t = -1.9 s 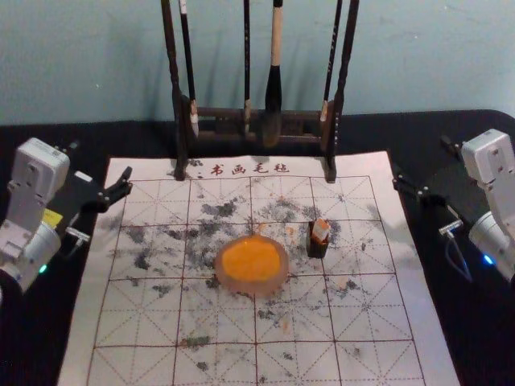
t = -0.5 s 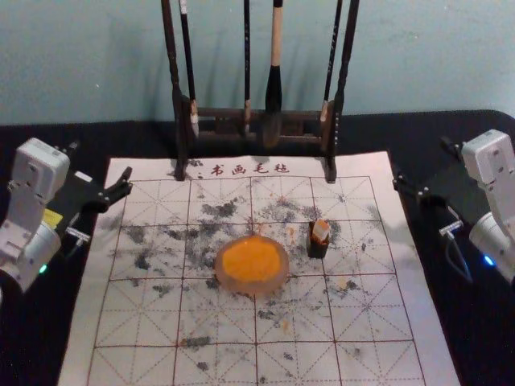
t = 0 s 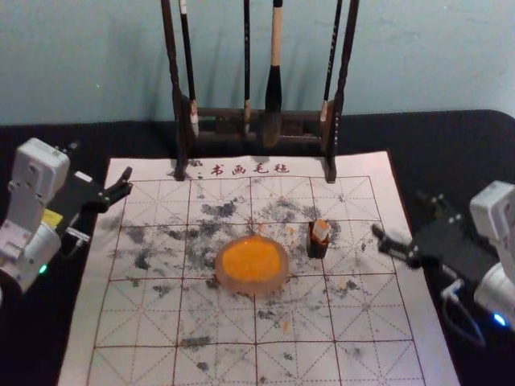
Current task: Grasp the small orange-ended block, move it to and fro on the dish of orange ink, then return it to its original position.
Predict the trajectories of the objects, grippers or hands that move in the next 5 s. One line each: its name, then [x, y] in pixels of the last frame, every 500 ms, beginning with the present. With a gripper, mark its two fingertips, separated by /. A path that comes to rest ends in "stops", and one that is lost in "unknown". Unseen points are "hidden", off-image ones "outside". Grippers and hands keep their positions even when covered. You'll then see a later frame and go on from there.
small orange-ended block: [319, 236] [319, 236] [319, 236] [319, 236] [319, 236] [319, 236] [319, 236] [319, 220] [295, 213] [265, 209] [252, 224]
robot's right gripper: [377, 222]/[418, 190] [332, 253]/[368, 218] [307, 240]/[344, 207] [298, 240]/[334, 207] [297, 240]/[332, 207] [302, 234]/[326, 212] [312, 227]/[319, 220] [314, 215]/[318, 211] [315, 178]/[320, 173] [263, 188]/[267, 183] [243, 213]/[247, 208]

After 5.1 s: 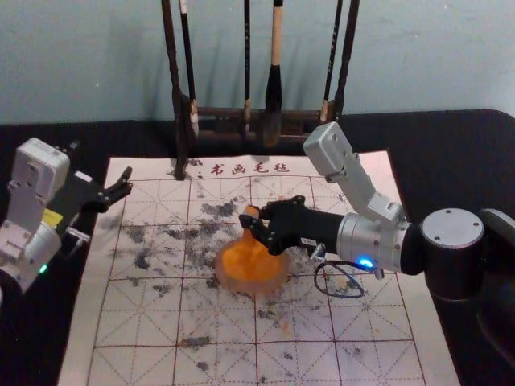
small orange-ended block: [250, 228] [252, 232] [252, 233] [257, 233] [264, 240] [255, 248] [244, 247] [242, 236] [258, 232] [267, 237] [259, 249]
robot's right gripper: [243, 214]/[247, 210] [244, 218]/[248, 214] [244, 220]/[248, 215] [250, 220]/[254, 215] [257, 228]/[260, 223] [251, 239]/[254, 234] [234, 239]/[238, 234] [235, 225]/[239, 220] [252, 220]/[255, 215] [261, 225]/[265, 220] [257, 238]/[260, 233]

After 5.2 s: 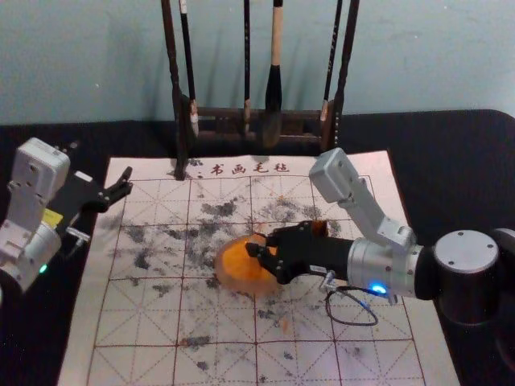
small orange-ended block: [256, 253] [242, 250] [242, 241] [254, 234] [266, 238] [265, 247] [252, 249] [241, 246] [249, 234] [257, 223] [283, 199]
robot's right gripper: [250, 243]/[253, 238] [233, 240]/[236, 235] [233, 228]/[237, 223] [245, 222]/[249, 218] [261, 223]/[264, 218] [261, 237]/[264, 232] [243, 244]/[246, 239] [232, 234]/[236, 229] [242, 221]/[246, 217] [247, 218]/[251, 213] [275, 175]/[279, 171]

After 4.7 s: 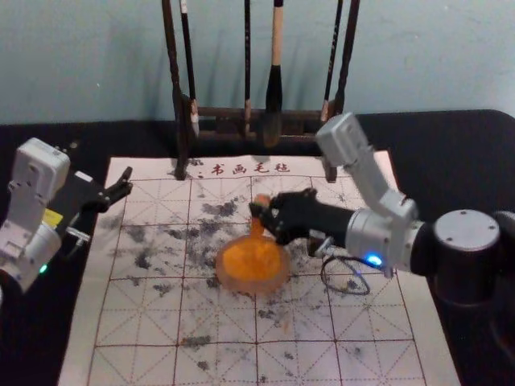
small orange-ended block: [259, 216] [299, 187] [323, 212] [329, 219] [325, 219] [323, 223] [321, 225] [320, 231] [320, 233] [321, 235] [321, 238]
robot's right gripper: [253, 203]/[257, 199] [293, 174]/[298, 170] [321, 201]/[326, 197] [326, 206]/[331, 203] [321, 205]/[326, 202] [317, 210]/[322, 207] [316, 213]/[321, 210] [317, 220]/[322, 216] [316, 224]/[321, 220] [316, 224]/[322, 219] [306, 230]/[327, 211]

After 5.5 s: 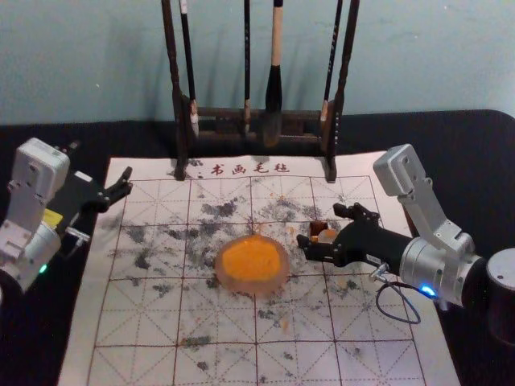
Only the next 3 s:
robot's right gripper: [300, 237]/[335, 206] [332, 164]/[379, 139] [354, 183]/[402, 163] stops

